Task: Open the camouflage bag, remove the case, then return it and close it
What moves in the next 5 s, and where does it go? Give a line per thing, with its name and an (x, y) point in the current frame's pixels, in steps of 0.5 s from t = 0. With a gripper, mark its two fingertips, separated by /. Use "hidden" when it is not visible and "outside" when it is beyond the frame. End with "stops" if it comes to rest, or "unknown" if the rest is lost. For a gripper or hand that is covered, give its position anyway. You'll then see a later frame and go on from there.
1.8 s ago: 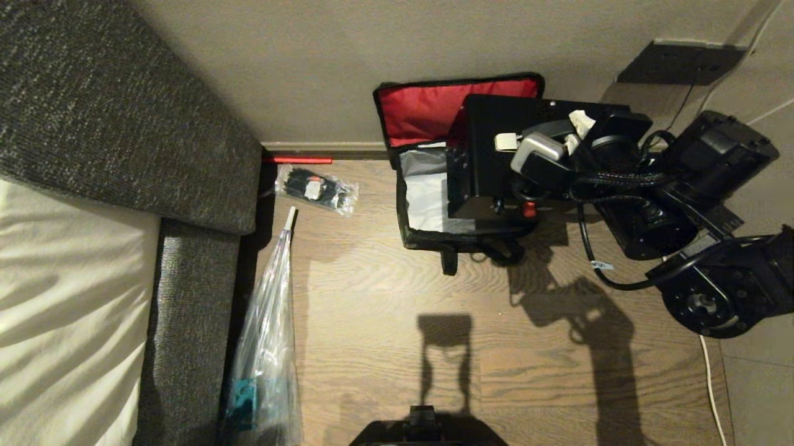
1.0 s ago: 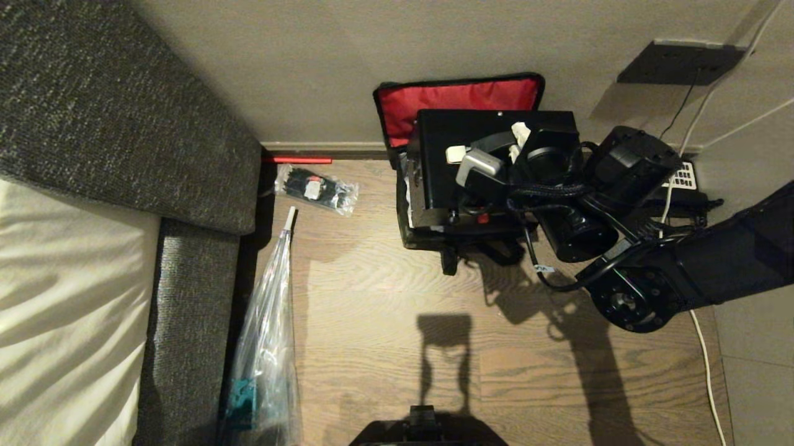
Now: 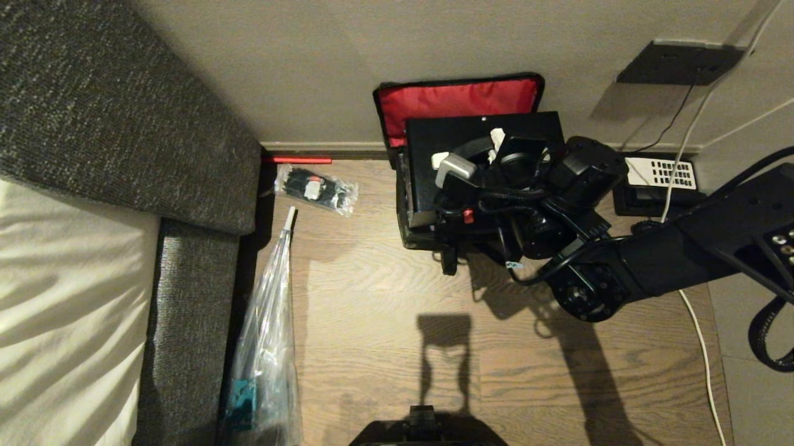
black case with handle: (480, 172) (482, 172) (483, 171) (485, 171) (487, 173) (489, 174) (494, 174) (494, 179) (486, 190) (479, 200) (476, 205)
robot's right gripper: (485, 124)/(487, 119) (481, 128)/(482, 123) (485, 123)/(486, 119) (495, 120)/(497, 116) (500, 119)/(502, 114) (499, 125)/(501, 120) (506, 121)/(508, 117) (503, 131)/(504, 126) (493, 146)/(494, 142) (482, 161)/(483, 157) (476, 169)/(477, 165)

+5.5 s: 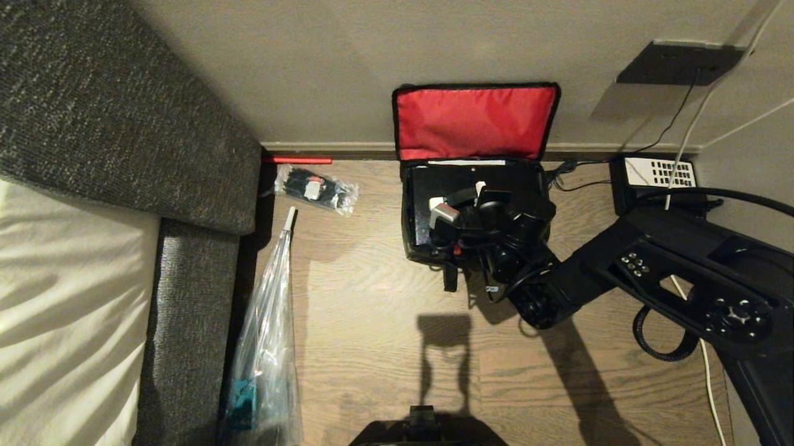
black case with handle: (474, 212) (472, 216) (473, 218) (473, 218) (473, 218) (473, 218) (473, 218) (473, 219) (474, 235) (475, 253) (476, 265)
camouflage bag with red lining: (475, 181) (473, 185) (474, 187) (474, 187) (474, 187) (474, 187) (474, 187) (474, 188) (475, 205) (476, 225) (478, 239)
robot's right gripper: (471, 180)/(472, 176) (474, 192)/(479, 175) (478, 208)/(486, 174) (491, 207)/(500, 180) (522, 209)/(523, 208) (539, 233)/(540, 233) (549, 223)/(550, 224) stops

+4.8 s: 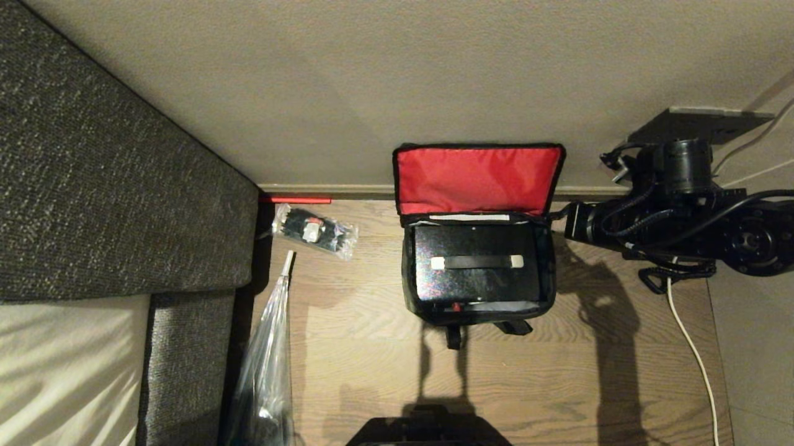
camouflage bag with red lining: (478, 239) (478, 240) (478, 240) (478, 240) (478, 240) (478, 240) (478, 240) (478, 240) (479, 243) (478, 252) (476, 262)
robot's right gripper: (551, 226)/(552, 226) (548, 222)/(552, 223) (550, 189)/(577, 199) (537, 174)/(563, 189) (531, 165)/(553, 184) (533, 176)/(556, 187) (535, 172)/(558, 179) (534, 159)/(553, 170) (536, 149)/(545, 167) (535, 204)/(541, 226) (545, 225)/(560, 239)

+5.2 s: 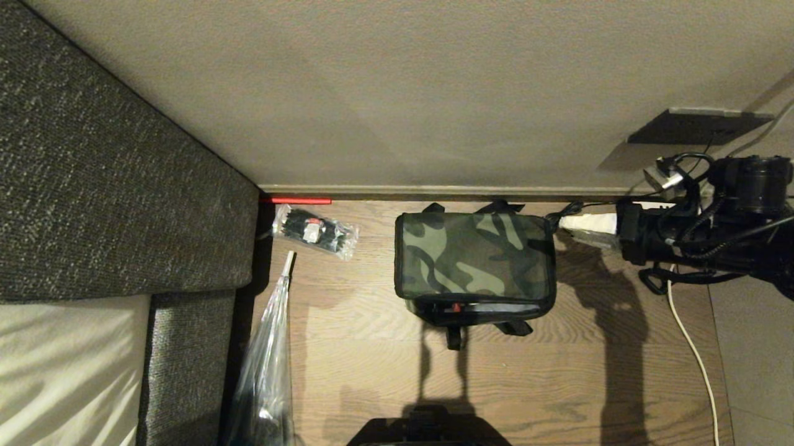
black case with handle: (476, 266) (476, 266) (476, 266) (476, 266) (476, 266) (475, 270) (473, 273) (469, 287) (466, 303) (462, 318) (461, 334)
camouflage bag with red lining: (475, 266) (475, 266) (475, 266) (475, 266) (475, 266) (474, 270) (473, 273) (469, 287) (466, 303) (463, 318) (461, 335)
robot's right gripper: (560, 223)/(570, 233) (651, 279)/(652, 280) (768, 440)/(770, 439) outside stops

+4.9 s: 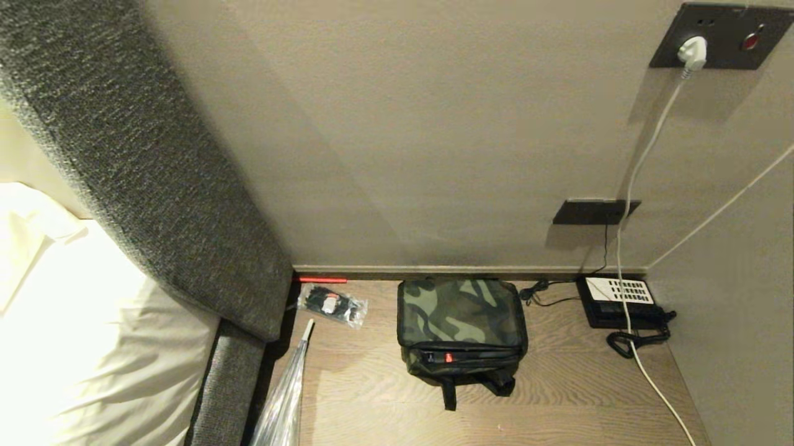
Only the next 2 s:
black case with handle: (462, 330) (459, 347) (458, 364) (458, 380) (458, 393)
camouflage bag with red lining: (462, 331) (460, 348) (459, 367) (458, 382) (458, 395)

